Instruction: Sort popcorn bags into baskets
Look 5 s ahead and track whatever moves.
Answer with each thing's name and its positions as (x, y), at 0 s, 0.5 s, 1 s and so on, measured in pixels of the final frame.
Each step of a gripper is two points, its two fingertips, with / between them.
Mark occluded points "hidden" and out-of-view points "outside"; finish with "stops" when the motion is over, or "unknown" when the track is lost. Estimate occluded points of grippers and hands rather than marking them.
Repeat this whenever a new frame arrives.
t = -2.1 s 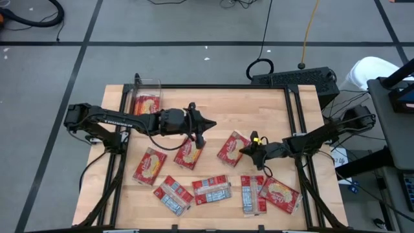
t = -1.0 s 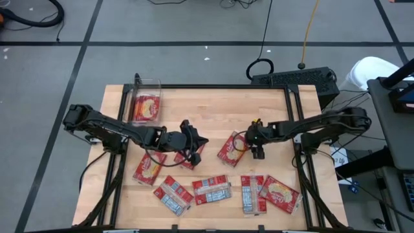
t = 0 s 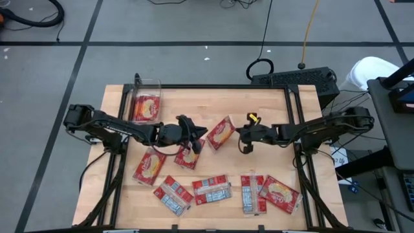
red popcorn bag: (221, 133) (222, 127) (223, 127) (223, 127) (222, 127) (224, 128) (233, 134) (239, 138) (241, 138) (240, 133) (237, 132)
robot's left gripper: (207, 129)/(208, 131) (206, 128)/(210, 135) (217, 133)/(223, 143) (222, 128)/(231, 139) (221, 124)/(228, 131) (225, 130)/(225, 131) (228, 130)/(228, 131) (236, 141)/(236, 143) (237, 139)/(237, 140) (228, 130)/(229, 137) (222, 127)/(225, 140)
robot's right gripper: (235, 129)/(235, 129) (232, 121)/(232, 121) (232, 121)/(232, 121) (232, 120)/(233, 120) (233, 122)/(233, 122) (235, 127)/(236, 126) (242, 137)/(244, 128) (246, 142)/(245, 132) (238, 141)/(238, 135) (239, 132)/(239, 132) (235, 135)/(235, 134)

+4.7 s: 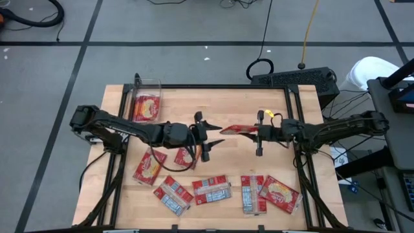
red popcorn bag: (239, 130) (235, 133) (234, 134) (230, 133) (205, 124) (175, 115) (155, 107) (151, 104) stops
robot's left gripper: (222, 128)/(225, 139) (224, 127)/(227, 139) (228, 133)/(228, 136) (227, 131)/(227, 133) (203, 122)/(203, 123) (170, 113)/(169, 114) (153, 103)/(152, 103) (146, 95)/(145, 96) (150, 100)/(149, 100) (150, 102)/(147, 103) (147, 93)/(137, 96)
robot's right gripper: (239, 132)/(239, 132) (234, 135)/(234, 134) (234, 135)/(234, 134) (236, 134)/(236, 129) (239, 135)/(240, 127) (240, 134)/(241, 127) stops

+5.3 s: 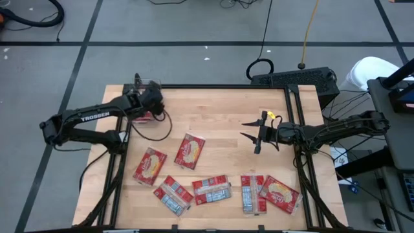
red popcorn bag: (280, 195) (280, 195) (280, 195) (280, 195) (280, 195) (280, 195) (280, 195) (279, 196) (254, 174) (232, 143) (230, 139)
robot's left gripper: (154, 92)/(151, 96) (174, 101)/(174, 101) (193, 123)/(193, 125) (201, 145)/(202, 146) (206, 152)/(207, 153) (209, 150)/(209, 152) (209, 150)/(209, 152) (209, 150)/(209, 152) (210, 149)/(211, 150) (211, 143)/(213, 150) (221, 136)/(226, 146)
robot's right gripper: (240, 132)/(242, 125) (239, 137)/(240, 130) (244, 154)/(245, 147) (241, 169)/(242, 162) (261, 182)/(261, 175) (266, 185)/(265, 176) (268, 189)/(265, 182) (264, 183)/(264, 183) (249, 158)/(249, 158) (238, 137)/(238, 137) (236, 132)/(236, 132)

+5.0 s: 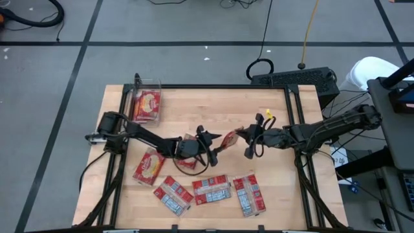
red popcorn bag: (230, 139) (228, 139) (228, 138) (224, 137) (219, 137) (214, 137) (213, 140) (213, 140) (212, 133) (215, 115) (217, 103)
robot's left gripper: (221, 136)/(226, 146) (225, 139)/(225, 140) (225, 139)/(225, 140) (218, 135)/(218, 136) (213, 137)/(213, 138) (208, 135)/(208, 136) (208, 138)/(208, 139) (208, 138)/(208, 139) (203, 121)/(206, 129) (197, 125)/(202, 134) (206, 128)/(211, 134)
robot's right gripper: (236, 132)/(236, 132) (237, 133)/(237, 133) (237, 133)/(237, 133) (236, 137)/(238, 133) (233, 143)/(236, 134) (227, 141)/(231, 131) (218, 141)/(221, 132) (218, 139)/(218, 138) (219, 133)/(219, 133) (224, 117)/(224, 117) (227, 108)/(227, 108)

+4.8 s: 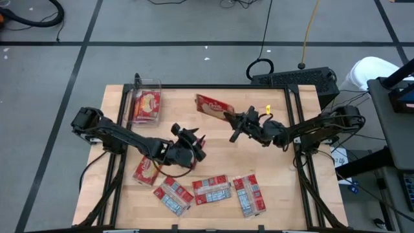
red popcorn bag: (215, 108) (221, 96) (222, 98) (221, 95) (221, 93) (222, 93) (223, 92) (224, 93) (224, 94) (217, 90) (201, 84)
robot's left gripper: (199, 128)/(205, 135) (212, 121)/(215, 126) (211, 111)/(213, 117) (215, 107)/(216, 113) (216, 100)/(217, 106) (223, 105)/(223, 112) (219, 99)/(219, 106) (218, 96)/(219, 103) (223, 99)/(223, 99) (221, 93)/(221, 94) (199, 87)/(199, 87)
robot's right gripper: (225, 112)/(225, 112) (230, 103)/(231, 103) (233, 104)/(233, 104) (232, 100)/(232, 100) (232, 99)/(232, 99) (235, 96)/(235, 96) (236, 98)/(236, 98) (236, 98)/(236, 98) (236, 98)/(236, 98) (229, 106)/(232, 99) (229, 118)/(233, 109)

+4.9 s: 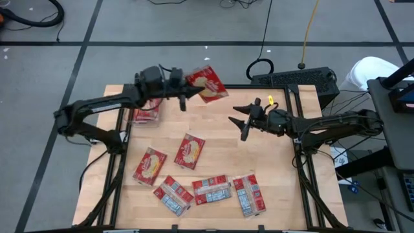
red popcorn bag: (207, 84) (177, 85) (155, 91) (149, 97) (149, 100) (148, 103) (148, 105) stops
robot's left gripper: (205, 87)/(205, 88) (175, 88)/(175, 88) (153, 92)/(154, 92) (146, 97)/(147, 98) (144, 99)/(145, 99) (142, 100)/(142, 100) (141, 101)/(143, 102) (138, 102)/(141, 103) (161, 93)/(164, 96) (188, 119)/(189, 124) (190, 140)/(191, 145)
robot's right gripper: (229, 117)/(233, 108) (230, 123)/(233, 114) (232, 134)/(233, 124) (232, 139)/(233, 129) (232, 139)/(233, 129) (232, 139)/(233, 130) (232, 139)/(233, 130) (232, 140)/(233, 130) (232, 141)/(233, 131) (234, 154)/(235, 144) (242, 171)/(242, 162)

